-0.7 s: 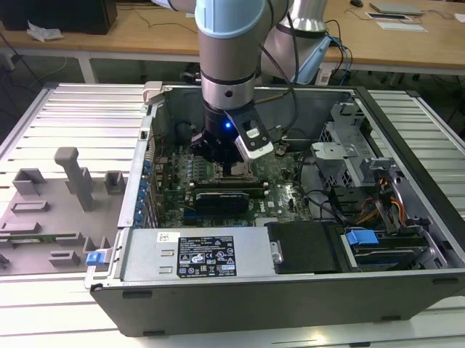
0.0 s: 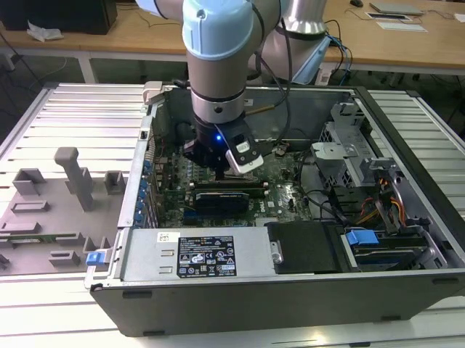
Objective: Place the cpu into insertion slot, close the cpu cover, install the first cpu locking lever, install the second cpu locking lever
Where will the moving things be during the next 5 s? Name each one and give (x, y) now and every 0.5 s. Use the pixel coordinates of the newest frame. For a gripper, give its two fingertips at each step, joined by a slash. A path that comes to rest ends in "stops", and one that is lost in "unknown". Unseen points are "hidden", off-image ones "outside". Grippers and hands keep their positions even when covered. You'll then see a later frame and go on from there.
gripper: (220, 176)/(220, 176) (218, 177)/(218, 177) (217, 177)/(216, 177) (215, 177)/(215, 177) (214, 179)/(214, 179) (212, 178)/(212, 178) stops

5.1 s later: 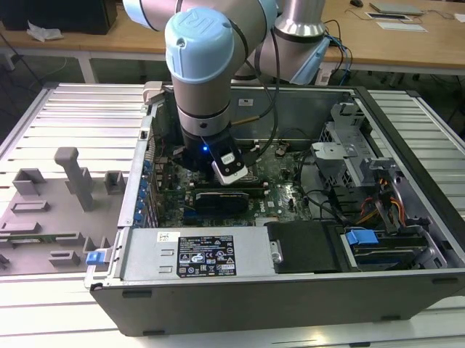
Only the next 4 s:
gripper: (210, 178)/(210, 178) (210, 179)/(210, 179) (210, 178)/(210, 178) (210, 172)/(210, 172) (213, 169)/(213, 169) (224, 170)/(224, 170) (235, 170)/(235, 170) (235, 166)/(235, 166) (235, 162)/(235, 162)

